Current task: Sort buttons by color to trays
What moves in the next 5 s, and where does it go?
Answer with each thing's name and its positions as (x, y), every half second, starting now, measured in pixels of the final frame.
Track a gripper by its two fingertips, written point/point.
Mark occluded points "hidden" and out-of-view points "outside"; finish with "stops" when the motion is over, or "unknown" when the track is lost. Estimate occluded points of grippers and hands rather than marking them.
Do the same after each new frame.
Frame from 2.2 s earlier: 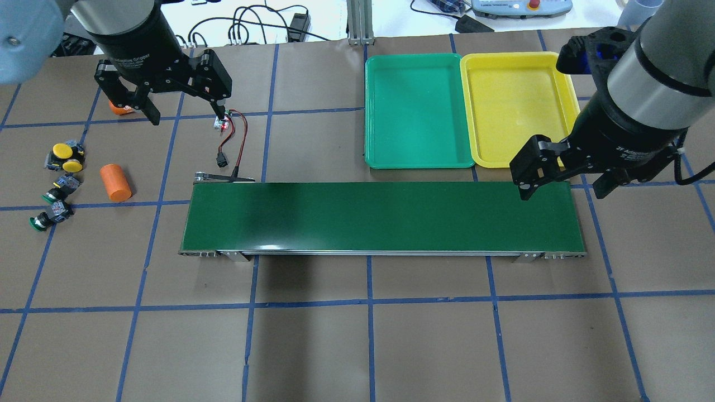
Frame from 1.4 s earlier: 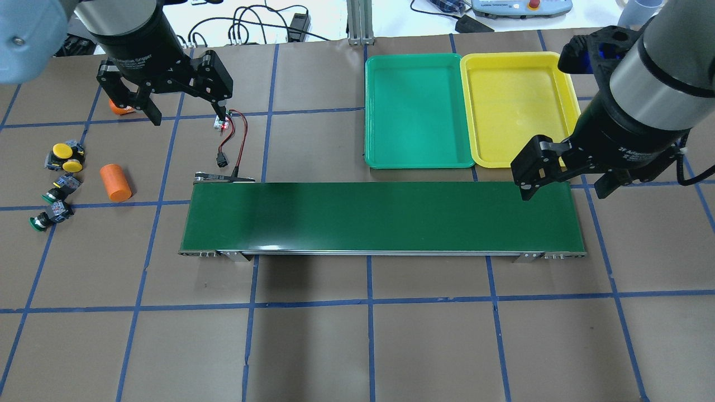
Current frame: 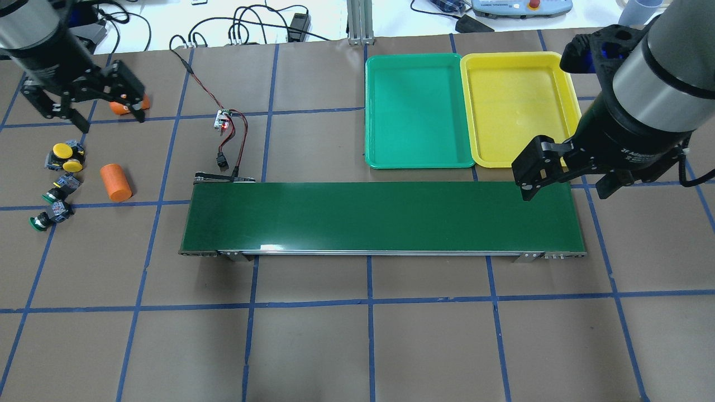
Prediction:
plain orange cylinder: (115, 183) (115, 183) (115, 183) (115, 185) (115, 189) (122, 194) (175, 203) (219, 213) (231, 216) (239, 210) (250, 207)
robot's left gripper: (94, 129)/(146, 120) (63, 151)/(107, 137) (88, 178)/(125, 163) (92, 189)/(126, 176) (108, 196)/(127, 186) (113, 204)/(133, 189) (176, 217)/(193, 200) (209, 224)/(223, 207) (200, 213)/(226, 183) (145, 154)/(184, 129) (115, 100)/(151, 102)
robot's right gripper: (526, 193)/(596, 192) (526, 193)/(596, 192) (525, 191)/(594, 190) (523, 186)/(592, 185) (519, 180)/(586, 179) (517, 180)/(584, 180) stops

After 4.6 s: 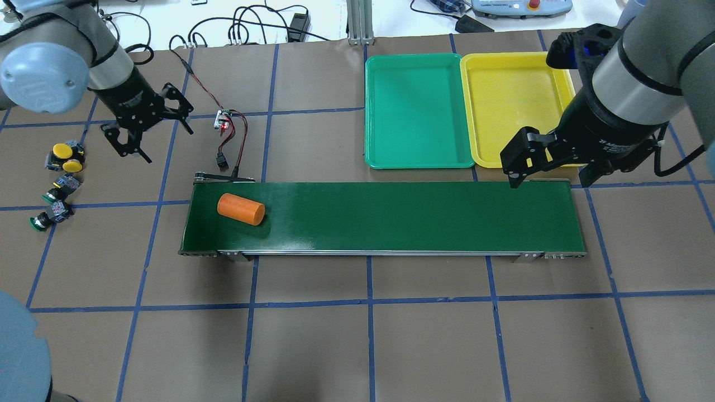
plain orange cylinder: (241, 209) (254, 206) (264, 206) (272, 208) (281, 208) (289, 208) (297, 208) (305, 208) (315, 208) (323, 208) (329, 208)
orange cylinder with white lettering: hidden hidden (130, 103) (130, 103) (131, 106) (135, 112) (139, 119) (165, 145) (192, 182) (207, 209) (211, 210)
robot's left gripper: (133, 137)/(174, 118) (108, 97)/(140, 104) (106, 99)/(125, 117) (108, 91)/(122, 113) (117, 94)/(129, 114) (127, 103)/(135, 115) (132, 114)/(138, 125) (162, 142)/(168, 156) (183, 180)/(191, 197) (198, 204)/(207, 221) (193, 196)/(213, 224)

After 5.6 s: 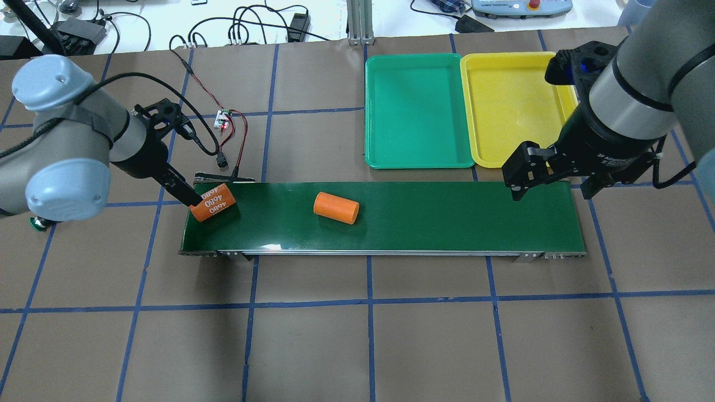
plain orange cylinder: (336, 208) (347, 208) (358, 209) (368, 209) (376, 209) (384, 209) (393, 209) (402, 209) (412, 209) (421, 209) (429, 209)
orange cylinder with white lettering: (212, 202) (226, 209) (240, 215) (252, 219) (259, 216) (266, 214) (275, 215) (284, 216) (294, 215) (302, 215) (310, 214)
yellow push button: hidden hidden hidden (58, 156) (58, 156) (58, 156) (58, 156) (58, 156) (57, 153) (62, 141) (85, 142)
robot's left gripper: (144, 166)/(174, 185) (79, 163)/(115, 166) (45, 161)/(81, 158) (30, 164)/(63, 162) (29, 174)/(58, 177) (22, 160)/(45, 172) (33, 157)/(47, 175) (46, 154)/(57, 173) (51, 157)/(58, 169) (42, 150)/(48, 160) (81, 152)/(90, 159)

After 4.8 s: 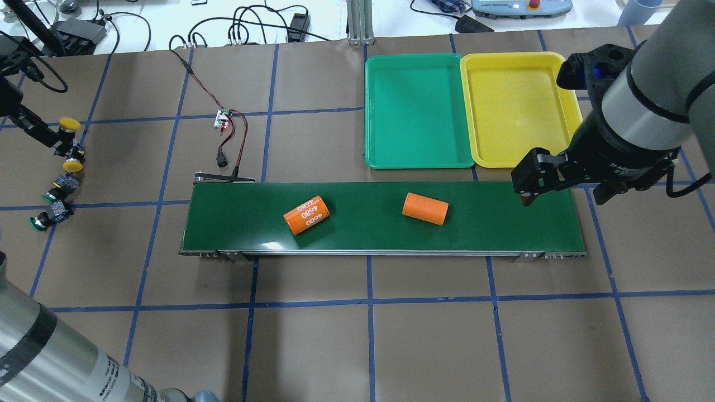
plain orange cylinder: (426, 209) (431, 209) (441, 209) (453, 209) (461, 209) (470, 209) (479, 209) (486, 210) (498, 211) (508, 211) (517, 211)
orange cylinder with white lettering: (306, 214) (313, 214) (322, 214) (333, 214) (341, 214) (349, 214) (357, 214) (364, 213) (374, 211) (383, 211) (392, 211)
yellow push button: (65, 135) (104, 150) (151, 166) (195, 184) (212, 202) (230, 205) (247, 207) (255, 206) (266, 205) (275, 205) (284, 207)
robot's left gripper: (56, 144)/(63, 152) (111, 167)/(122, 172) (161, 165)/(171, 177) (183, 186)/(191, 201) (204, 201)/(212, 218) (213, 202)/(225, 224) (201, 188)/(222, 220) (102, 146)/(137, 164) (45, 125)/(87, 126) (44, 145)/(83, 140) (57, 154)/(92, 150)

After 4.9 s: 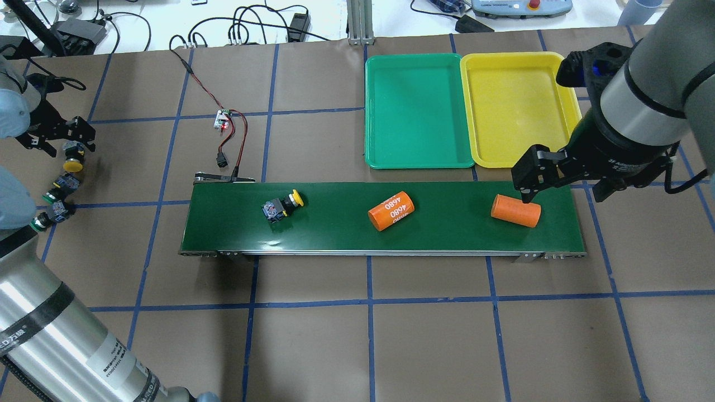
plain orange cylinder: (516, 211) (522, 211) (530, 211) (541, 211) (551, 211) (561, 211) (569, 211) (582, 213) (608, 227) (624, 246) (624, 247)
orange cylinder with white lettering: (391, 211) (397, 211) (403, 211) (416, 211) (424, 211) (433, 210) (441, 210) (450, 210) (458, 210) (466, 210) (473, 210)
yellow push button: (283, 207) (289, 207) (296, 207) (306, 207) (315, 207) (324, 207) (332, 207) (339, 207) (347, 207) (355, 207) (362, 207)
yellow push button: (74, 156) (74, 156) (77, 155) (120, 162) (173, 198) (216, 217) (229, 218) (237, 218) (244, 218) (252, 218) (260, 218)
robot's left gripper: (56, 154)/(92, 149) (63, 154)/(90, 150) (70, 148)/(86, 145) (116, 155)/(134, 151) (176, 199)/(194, 196) (209, 214)/(229, 210) (174, 188)/(216, 179) (87, 162)/(126, 160) (46, 157)/(80, 162) (38, 165)/(70, 172) (40, 165)/(71, 172)
robot's right gripper: (527, 196)/(593, 195) (531, 192)/(597, 191) (530, 194)/(597, 193) (531, 194)/(598, 193) (534, 198)/(601, 197) (534, 198)/(601, 197) (533, 199)/(600, 198) (533, 196)/(601, 196) (531, 197)/(599, 202) (529, 196)/(596, 207) (527, 195)/(594, 212)

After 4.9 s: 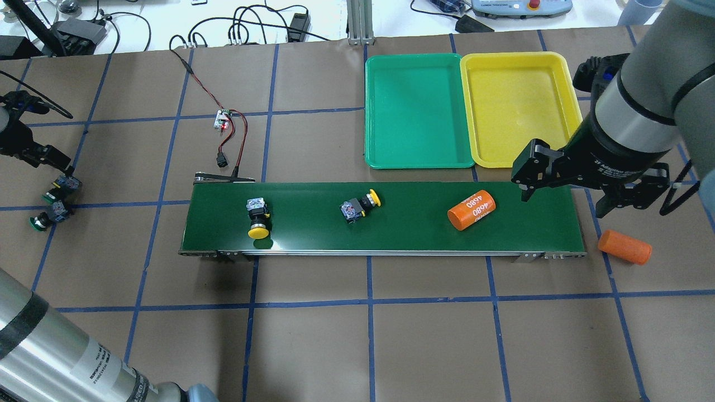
orange cylinder with white lettering: (471, 210) (480, 210) (488, 210) (495, 210) (503, 210) (515, 210) (523, 209) (530, 209) (540, 209) (549, 209) (560, 209)
yellow push button: (361, 207) (368, 207) (376, 207) (384, 207) (391, 207) (402, 207) (410, 207) (416, 206) (423, 201) (466, 166) (526, 130)
yellow push button: (258, 218) (266, 218) (273, 218) (281, 218) (288, 218) (299, 218) (307, 218) (314, 218) (323, 218) (331, 218) (341, 218)
green push button: (61, 189) (61, 189) (63, 189) (63, 188) (63, 188) (64, 188) (64, 188) (63, 186) (61, 177) (104, 167) (190, 202)
robot's left gripper: (39, 165)/(70, 172) (41, 164)/(71, 171) (41, 164)/(71, 171) (41, 164)/(71, 171) (43, 166)/(73, 173) (42, 160)/(72, 167) (53, 172)/(80, 178) (62, 184)/(81, 188) (65, 172)/(75, 174) (115, 166)/(128, 166) (185, 201)/(199, 197)
robot's right gripper: (527, 195)/(594, 211) (526, 180)/(590, 205) (508, 161)/(555, 194) (454, 157)/(490, 191) (411, 160)/(441, 193) (395, 174)/(422, 206) (396, 185)/(423, 216) (409, 198)/(431, 223) (418, 194)/(430, 209) (475, 152)/(488, 167) (521, 126)/(535, 139)

